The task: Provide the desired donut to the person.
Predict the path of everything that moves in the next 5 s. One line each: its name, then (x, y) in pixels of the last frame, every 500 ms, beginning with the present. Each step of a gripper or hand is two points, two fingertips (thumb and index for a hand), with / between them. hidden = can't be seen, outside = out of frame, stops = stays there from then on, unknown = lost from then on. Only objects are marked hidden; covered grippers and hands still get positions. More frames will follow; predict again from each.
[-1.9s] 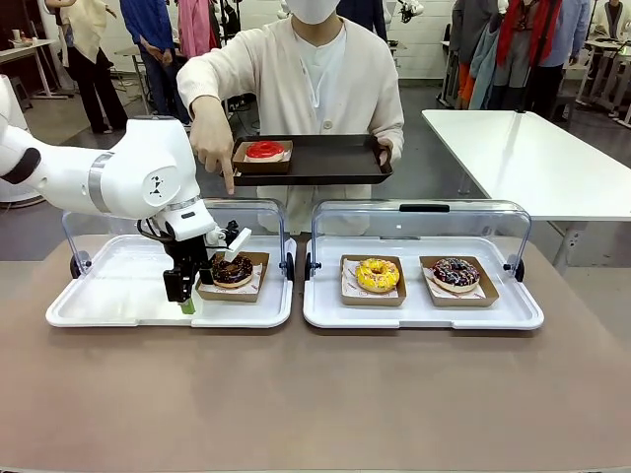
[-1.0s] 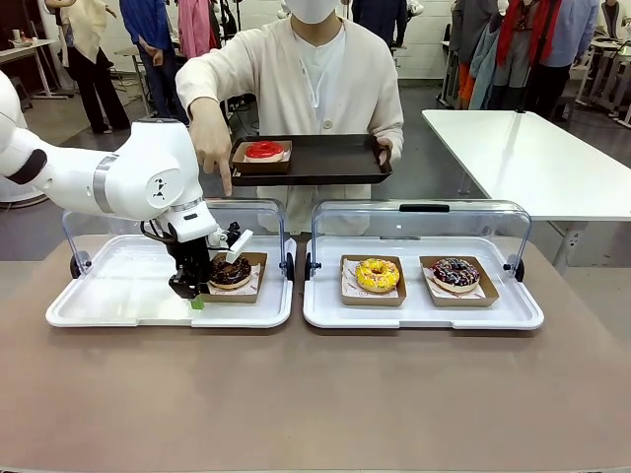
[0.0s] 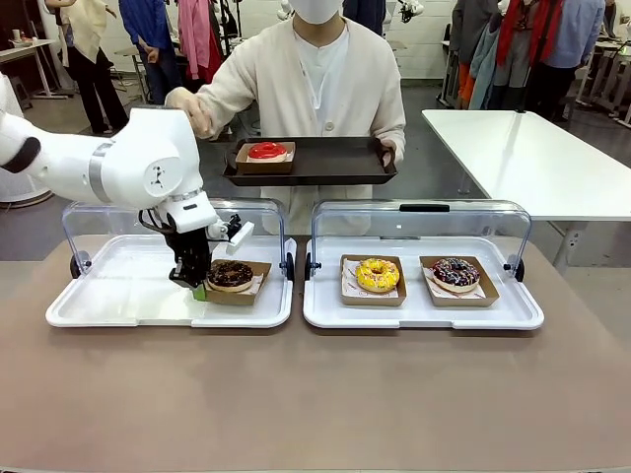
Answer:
chocolate donut in paper box: (234, 281) (208, 283) (203, 233) (198, 207) (195, 202) (196, 203) (199, 193) (250, 125) (315, 116) (329, 139) (328, 155)
red glazed donut in paper box: (266, 157) (262, 161) (260, 159) (255, 158) (251, 161) (249, 166) (247, 169) (244, 167) stops
black serving tray: (310, 161) (307, 165) (305, 163) (303, 163) (300, 166) (299, 172) (299, 175) (295, 173) (292, 171) stops
hand on the left: (211, 126)/(207, 136) (230, 148)/(223, 160) (229, 145)/(223, 158) (225, 143)/(218, 158) (219, 143)/(211, 159) (216, 146)/(207, 162) (214, 148)/(205, 165) (211, 147)/(203, 165) stops
hand on the right: (384, 143)/(385, 164) (381, 146)/(384, 168) (381, 145)/(383, 167) (382, 145)/(384, 168) (384, 148)/(386, 171) (386, 152)/(389, 177) (386, 155)/(390, 180) (384, 154)/(388, 179) (383, 151)/(385, 177) stops
robot's left gripper: (201, 297)/(201, 297) (170, 289)/(170, 289) (163, 243)/(163, 243) (154, 212)/(154, 212) (156, 213)/(156, 213) (156, 213)/(156, 213) (158, 206)/(158, 206) (212, 116)/(212, 115) (290, 123)/(290, 123) (303, 147)/(303, 147) (301, 166)/(301, 165)

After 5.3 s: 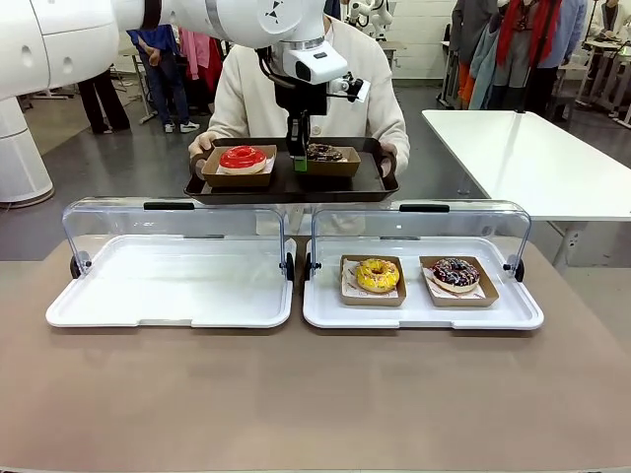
chocolate donut in paper box: (327, 160) (323, 167) (321, 168) (318, 168) (335, 161) (364, 150) (394, 139) (423, 129) (453, 118) (471, 123) (495, 136)
red glazed donut in paper box: (241, 165) (240, 166) (238, 167) (236, 167) (257, 163) (294, 156) (331, 150) (385, 143) (451, 136) (489, 141) (519, 155)
black serving tray: (292, 169) (291, 172) (289, 172) (287, 172) (305, 167) (337, 158) (370, 149) (409, 140) (453, 131) (479, 134) (506, 147)
hand on the left: (208, 146)/(199, 163) (207, 147)/(198, 164) (205, 149)/(196, 165) (202, 149)/(193, 165) (221, 148)/(215, 163) (253, 144)/(252, 160) (286, 140)/(290, 156) (345, 139)/(353, 153) (421, 139)/(433, 151) (471, 147)/(480, 156) (506, 162)/(515, 170)
hand on the right: (382, 148)/(385, 174) (381, 149)/(384, 176) (378, 149)/(381, 176) (375, 149)/(378, 175) (386, 142)/(389, 165) (406, 132)/(411, 149) (426, 121)/(432, 133) (432, 112)/(441, 117) (429, 104)/(441, 102) (433, 109)/(450, 107) (462, 123)/(476, 123)
robot's left gripper: (302, 170)/(303, 168) (300, 175)/(305, 157) (299, 176)/(305, 156) (297, 177)/(304, 154) (275, 171)/(286, 150) (130, 186)/(159, 160) (55, 214)/(88, 183) (52, 217)/(84, 186) (52, 217)/(85, 186) (42, 217)/(73, 186) outside/(9, 190)

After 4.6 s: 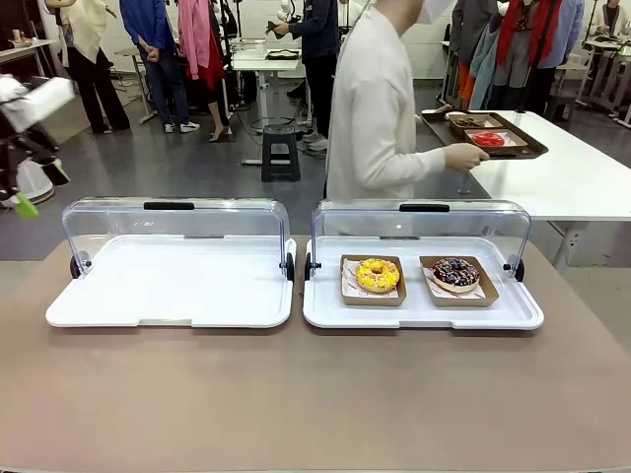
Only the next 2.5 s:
chocolate donut in paper box: (474, 124) (501, 139) (513, 148) (521, 155) stops
red glazed donut in paper box: (495, 143) (525, 158) (536, 166) (543, 174) stops
black serving tray: (484, 135) (512, 150) (523, 159) (531, 166) stops
hand on the left: (480, 150)/(489, 158) (513, 165)/(522, 173) (526, 173)/(534, 180) (533, 178)/(541, 185) stops
hand on the right: (436, 110)/(453, 109) (469, 126)/(482, 127) (482, 135)/(494, 135) (491, 142)/(503, 142) stops
robot's left gripper: (31, 216)/(62, 186) outside outside outside stops

